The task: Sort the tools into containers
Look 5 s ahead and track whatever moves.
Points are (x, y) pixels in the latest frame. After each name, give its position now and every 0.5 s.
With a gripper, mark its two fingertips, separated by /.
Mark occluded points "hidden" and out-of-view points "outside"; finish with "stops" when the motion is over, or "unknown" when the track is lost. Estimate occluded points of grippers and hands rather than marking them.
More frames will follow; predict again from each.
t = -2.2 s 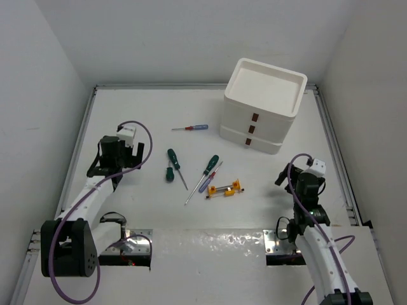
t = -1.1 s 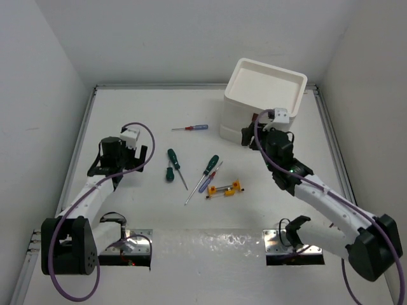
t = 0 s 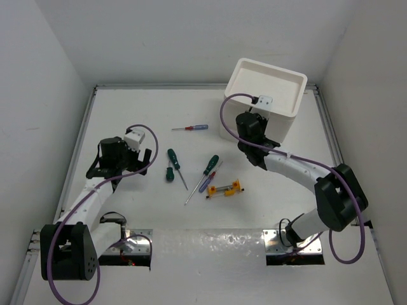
robot's right gripper: (257, 118)/(260, 119) (258, 124)/(258, 124) (245, 117)/(261, 120) (250, 119)/(262, 122) (254, 118)/(258, 119) (256, 119)/(256, 119) (254, 124)/(254, 124) (253, 120)/(261, 122) (249, 119)/(258, 120) (251, 115)/(259, 117) (256, 116)/(257, 117)

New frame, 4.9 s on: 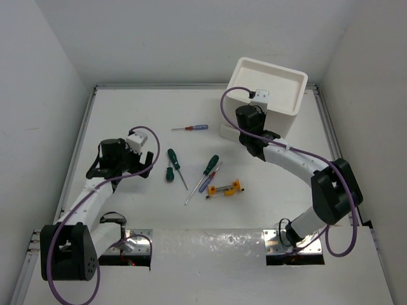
white top drawer: (259, 112) (259, 112) (259, 114) (257, 119) (254, 125) stops
yellow clamp tool: (225, 189) (225, 189) (225, 189) (225, 189) (225, 189) (225, 189) (225, 189) (225, 189) (227, 191) (231, 192) (218, 149)
robot's right gripper: (255, 116)/(257, 117) (256, 116)/(257, 116) (255, 118)/(256, 118) (252, 126)/(252, 126) (245, 139)/(245, 139) (224, 155)/(242, 146) (222, 200)/(226, 178) (220, 197)/(223, 178) (223, 199)/(224, 192) (228, 198)/(229, 192) (217, 147)/(221, 141)

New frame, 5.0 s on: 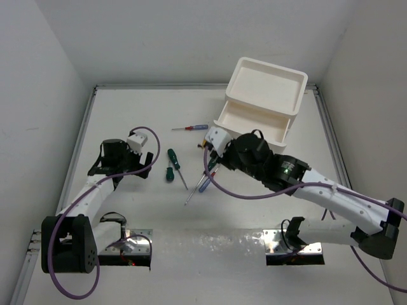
white top drawer: (253, 126) (253, 126) (253, 126) (253, 126) (253, 126) (253, 126) (260, 118) (262, 111) (263, 108) stops
yellow clamp tool: (218, 149) hidden hidden hidden (244, 125) (244, 125) (252, 115) (255, 105) hidden hidden hidden
robot's left gripper: (134, 160)/(152, 168) (134, 160)/(152, 168) (134, 160)/(152, 168) (134, 160)/(152, 168) (134, 160)/(152, 168) (134, 160)/(152, 169) (132, 147)/(151, 157) (132, 142)/(151, 152) (134, 143)/(153, 153) stops
robot's right gripper: (217, 152)/(220, 147) (232, 118)/(235, 113) (244, 119)/(247, 114) (243, 125)/(254, 109) (245, 127)/(245, 127) (248, 148)/(248, 148) (261, 128)/(261, 128) (264, 116)/(264, 116) (269, 109)/(269, 109) (266, 120)/(271, 122) (257, 125)/(267, 128)

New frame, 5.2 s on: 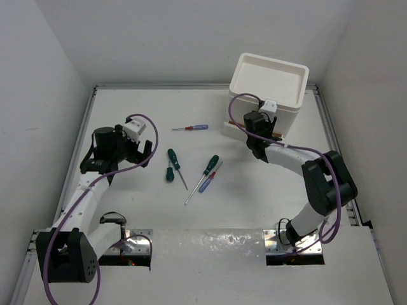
robot's right gripper: (256, 125)/(265, 127) (253, 120)/(262, 122) (254, 121)/(259, 123) (257, 122)/(257, 122) (256, 125)/(256, 125) (255, 131)/(255, 131) (248, 141)/(248, 141) (248, 137)/(264, 139) (248, 131)/(261, 134) (250, 134)/(259, 136) (252, 131)/(259, 132)

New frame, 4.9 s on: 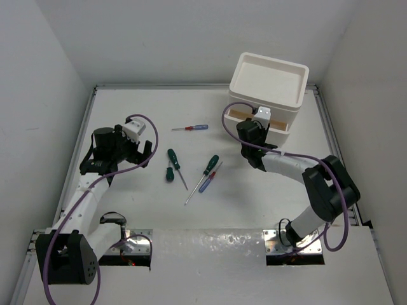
medium green screwdriver: (177, 166) (177, 166) (177, 166) (177, 166) (177, 166) (177, 166) (178, 165) (184, 158) (185, 152) hidden hidden
robot's left gripper: (135, 144)/(154, 154) (135, 144)/(154, 154) (135, 144)/(154, 154) (135, 144)/(154, 154) (126, 143)/(147, 151) (92, 151)/(117, 150) (96, 151)/(120, 151) (98, 151)/(122, 151) (100, 150)/(123, 151) stops
robot's right gripper: (251, 130)/(259, 133) (254, 130)/(254, 130) (250, 139)/(250, 139) (240, 148)/(250, 148) (210, 160)/(225, 153) (158, 164)/(167, 155) (170, 158)/(175, 154) (178, 154)/(183, 151) (185, 118)/(188, 112) (232, 129)/(233, 123) (235, 129)/(240, 112)

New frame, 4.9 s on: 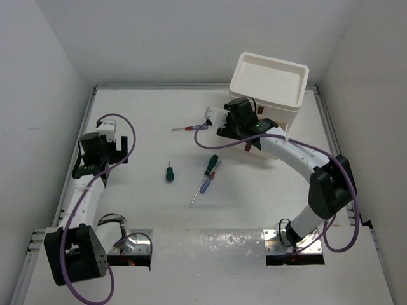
long green screwdriver: (205, 178) (205, 178) (205, 178) (205, 178) (206, 179) (203, 175) (198, 169) hidden hidden hidden (247, 128)
blue and red screwdriver: (211, 178) (211, 178) (211, 178) (211, 178) (212, 179) (217, 181) stops
robot's right gripper: (235, 129)/(239, 114) (224, 124)/(238, 114) (206, 157)/(220, 156) (205, 158)/(218, 158) (208, 161)/(212, 161) (200, 165)/(205, 164) (182, 144)/(185, 139) (231, 119)/(232, 114) (228, 120)/(229, 115) (229, 117)/(239, 97) (226, 94)/(234, 87)

